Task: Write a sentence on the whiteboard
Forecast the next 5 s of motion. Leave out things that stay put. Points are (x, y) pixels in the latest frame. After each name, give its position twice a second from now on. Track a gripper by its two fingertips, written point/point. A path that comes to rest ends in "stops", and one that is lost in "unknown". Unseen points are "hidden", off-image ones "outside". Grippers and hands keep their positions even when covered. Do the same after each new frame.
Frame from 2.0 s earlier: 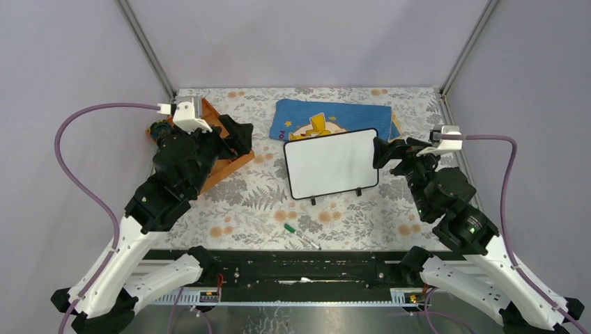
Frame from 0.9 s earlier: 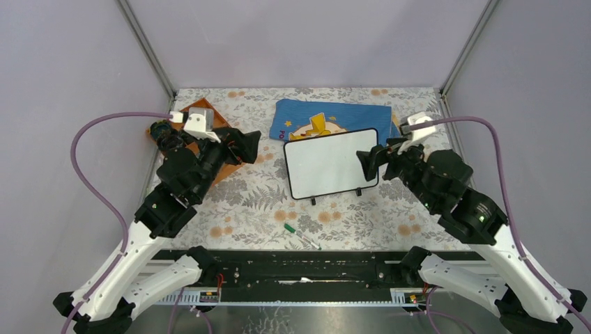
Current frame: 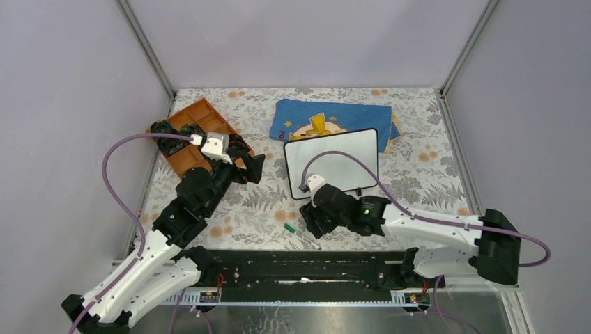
white marker pen: (305, 238) (305, 238) (305, 238) (305, 238) (305, 238) hidden (315, 205) (318, 193) (313, 189) (310, 188) (308, 188)
green marker cap: (289, 228) (289, 228) hidden (289, 228) (289, 228) hidden (306, 188) (311, 174) (307, 169) stops
robot's left gripper: (239, 149)/(265, 155) (234, 150)/(261, 154) (234, 150)/(261, 154) (234, 150)/(261, 154) (235, 150)/(262, 154) (236, 151)/(263, 155) (252, 148)/(275, 156) (287, 157)/(299, 170) (305, 165)/(311, 170) stops
robot's right gripper: (308, 228)/(321, 217) (300, 240)/(309, 231) (301, 241)/(308, 234) (302, 241)/(308, 235) (305, 239)/(308, 236) (311, 233)/(312, 232) (315, 210)/(316, 209) (318, 197)/(319, 196) (314, 192)/(315, 191) (310, 191)/(311, 190) (309, 192)/(310, 190)

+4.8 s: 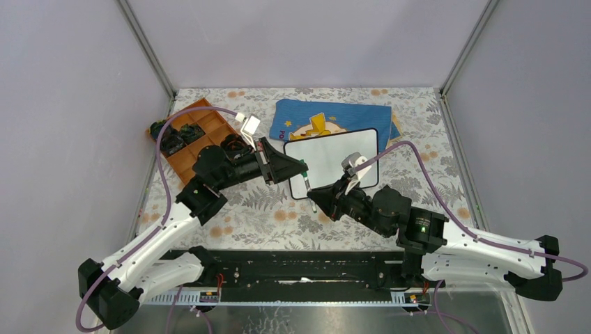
white marker pen: (309, 188) (306, 189) (299, 190) (292, 193) (290, 199) (291, 202) (291, 201) (289, 200) (289, 196) (296, 199) (329, 197)
green marker cap: (304, 169) (300, 170) (293, 172) (285, 175) (281, 178) (281, 179) (281, 178) (278, 177) (276, 171) (267, 158) hidden
robot's left gripper: (309, 167)/(309, 167) (305, 167)/(306, 168) (297, 168)/(297, 169) (291, 173)/(290, 174) (287, 175)/(286, 177) (289, 177)/(289, 180) (290, 179)/(290, 179) (286, 178)/(286, 178) (284, 172)/(284, 172) (273, 153)/(273, 153) (260, 147)/(260, 147)
robot's right gripper: (309, 191)/(310, 190) (302, 198)/(318, 184) (302, 201)/(313, 183) (281, 205)/(288, 190) (280, 202)/(283, 194) (280, 200)/(281, 198) (280, 200)/(281, 197) (280, 199)/(281, 198) (283, 197)/(283, 197) (289, 202)/(289, 202) (332, 189)/(332, 189)

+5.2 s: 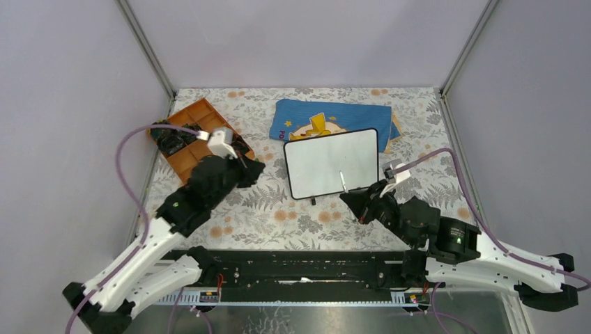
white marker pen: (347, 194) (343, 199) (336, 196) (333, 195) (335, 196) (337, 198) (336, 200) (332, 201) (314, 200) (297, 199) (296, 199)
robot's left gripper: (264, 165)/(264, 165) (262, 192)/(262, 192) (262, 198)/(262, 198) (263, 198)/(264, 198) (263, 198)/(266, 197) (263, 198)/(267, 197) (260, 196)/(268, 194) (254, 168)/(271, 166) (285, 164)/(289, 177) (291, 176)/(290, 190) (291, 184)/(291, 187)
robot's right gripper: (342, 194)/(342, 194) (340, 200)/(340, 200) (333, 195)/(333, 195) (330, 194)/(330, 193) (334, 196)/(335, 196) (334, 197)/(334, 197) (334, 198)/(334, 198) (331, 201)/(332, 201) (308, 200)/(308, 200) (291, 199)/(291, 199) (287, 200)/(287, 200)

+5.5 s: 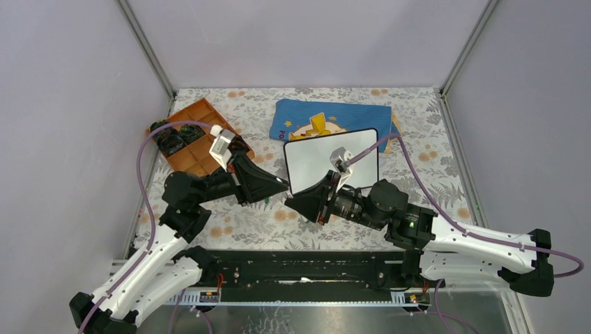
white marker pen: (295, 199) (295, 184) (294, 175) (291, 173) (291, 173) (293, 174) (297, 175) (309, 190) (320, 203) stops
robot's left gripper: (289, 184)/(289, 184) (275, 158)/(275, 159) (269, 153)/(268, 153) (267, 152)/(267, 152) (267, 152)/(267, 152) (268, 152)/(266, 153) (276, 156)/(273, 163) (289, 153)/(290, 177) (298, 183)/(296, 206) (302, 199)/(300, 208) (300, 210)/(300, 210)
robot's right gripper: (285, 201)/(288, 197) (287, 191)/(294, 179) (284, 176)/(290, 170) (284, 169)/(289, 165) (284, 168)/(287, 165) (284, 168)/(285, 167) (301, 176)/(302, 175) (318, 190)/(319, 188) (318, 203)/(319, 200) stops

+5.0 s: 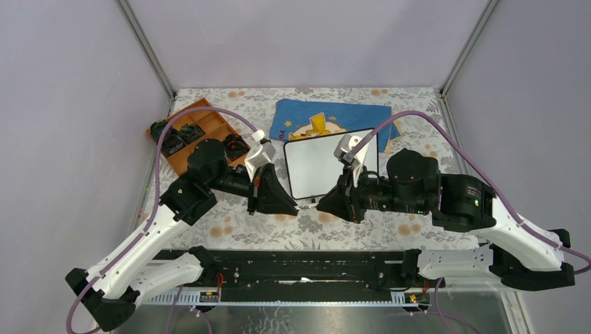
white marker pen: (317, 206) (315, 201) (312, 196) (312, 197) (312, 199) (312, 200) (312, 203) (313, 203) (315, 198) (328, 184) (350, 177)
robot's left gripper: (300, 210)/(300, 210) (298, 207)/(298, 207) (297, 206)/(297, 206) (296, 207)/(296, 207) (296, 207)/(296, 207) (295, 209)/(295, 209) (295, 210)/(295, 210) (295, 211)/(295, 211) (298, 199)/(294, 216) (278, 163)/(290, 187) (276, 173)/(296, 177)
robot's right gripper: (317, 204)/(318, 202) (307, 211)/(315, 195) (307, 200)/(315, 187) (303, 198)/(307, 192) (306, 197)/(311, 191) (305, 198)/(309, 193) (305, 202)/(309, 197) (307, 201)/(308, 199) (307, 200)/(308, 198) (338, 171)/(340, 170) (349, 168)/(351, 167)

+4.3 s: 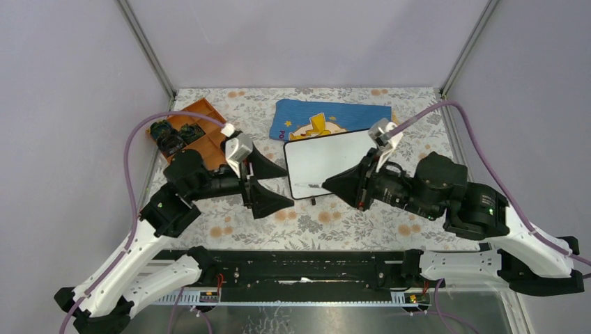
white marker pen: (319, 186) (342, 179) (371, 175) (384, 176) (387, 176) (387, 176) (385, 176) (381, 176) (373, 174) (351, 169) (344, 164)
robot's left gripper: (290, 174)/(296, 201) (272, 165)/(291, 174) (296, 195)/(319, 197) (311, 202)/(324, 202) (309, 203)/(318, 203) (310, 202)/(314, 202) (306, 203)/(309, 203) (297, 207)/(307, 208) (285, 199)/(309, 199) (250, 149)/(272, 145) (261, 148)/(276, 150)
robot's right gripper: (324, 182)/(326, 180) (342, 168)/(345, 167) (371, 168)/(373, 168) (383, 169)/(386, 169) (385, 169)/(387, 169) (384, 169)/(387, 169) (382, 169)/(385, 169) (377, 170)/(380, 170) (373, 171)/(375, 170) (345, 165)/(348, 165) (338, 158)/(340, 157)

